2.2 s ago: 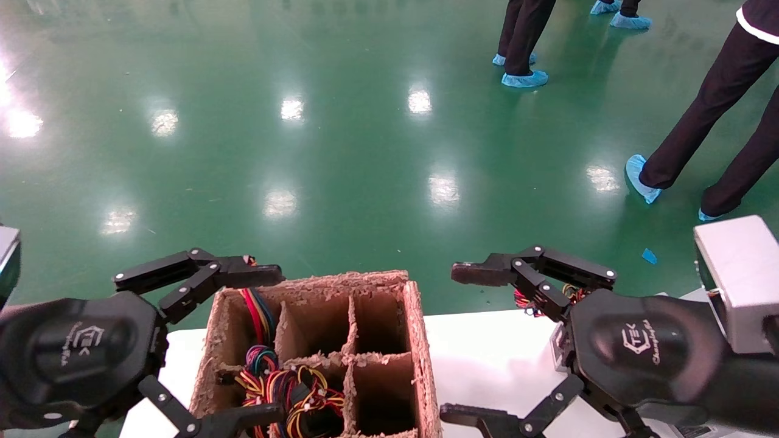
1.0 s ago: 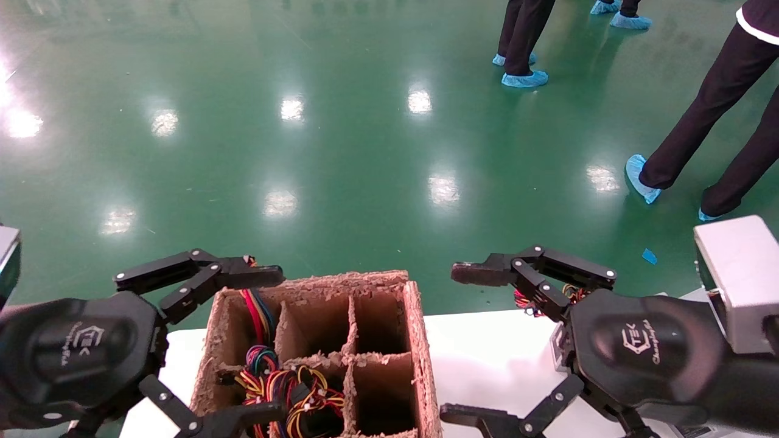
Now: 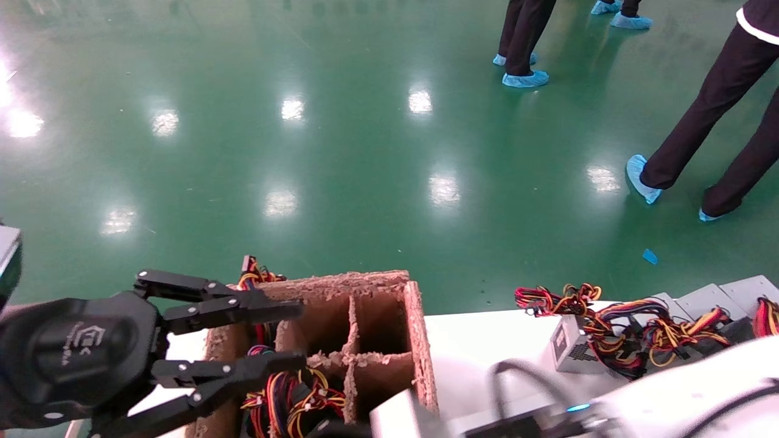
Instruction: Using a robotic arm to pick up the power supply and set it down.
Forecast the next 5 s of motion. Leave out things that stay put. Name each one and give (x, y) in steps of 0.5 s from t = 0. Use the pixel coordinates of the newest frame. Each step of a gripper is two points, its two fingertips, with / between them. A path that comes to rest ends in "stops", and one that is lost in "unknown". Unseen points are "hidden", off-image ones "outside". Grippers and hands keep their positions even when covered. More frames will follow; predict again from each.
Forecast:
gray power supply with colored cables: hidden hidden hidden hidden hidden hidden hidden (394, 333) (478, 268) (528, 355) (569, 412)
robot's left gripper: (299, 371)/(298, 311) (303, 347)/(303, 331) stops
robot's right gripper: outside outside outside outside outside outside (237, 336)/(243, 314) (414, 177)/(417, 164) (535, 154)/(538, 145) (580, 271)/(583, 263) (617, 351)/(620, 345)

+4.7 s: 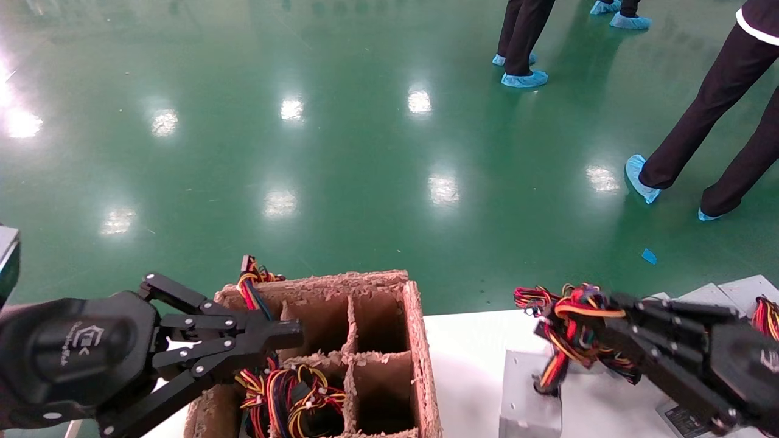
gray power supply with colored cables: (538, 394) (590, 423) (628, 415) (603, 395) (609, 392) (647, 401) (669, 399) (676, 399) stops
robot's right gripper: (591, 311)/(594, 304) (641, 365)/(645, 360) (683, 365)/(687, 362) (665, 338)/(669, 335) (693, 339)/(698, 336) (738, 343)/(743, 341) (766, 345)/(772, 343) outside outside outside outside

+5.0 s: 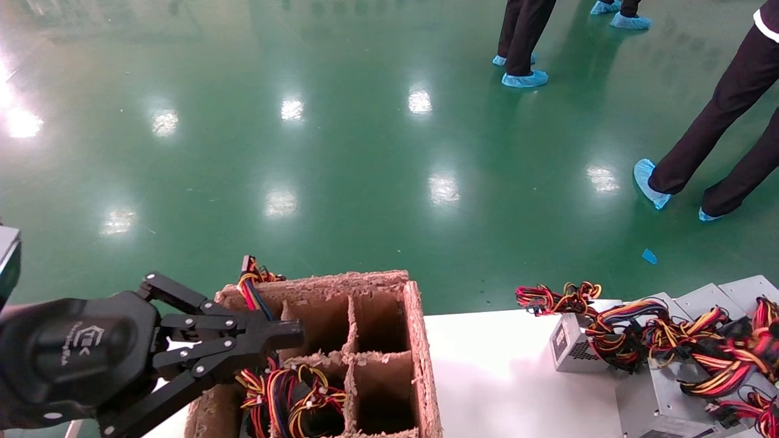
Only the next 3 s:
robot's left gripper: (303, 342)/(303, 336) (303, 342)/(303, 336) (303, 342)/(303, 336) (302, 353)/(302, 326) (296, 380)/(295, 303) (283, 406)/(284, 286) (278, 414)/(280, 282)
robot's right gripper: outside (740, 307)/outside (639, 295)/(679, 253) (556, 303)/(584, 242) (491, 348)/(507, 261) (463, 407)/(466, 295) (464, 405)/(468, 294)

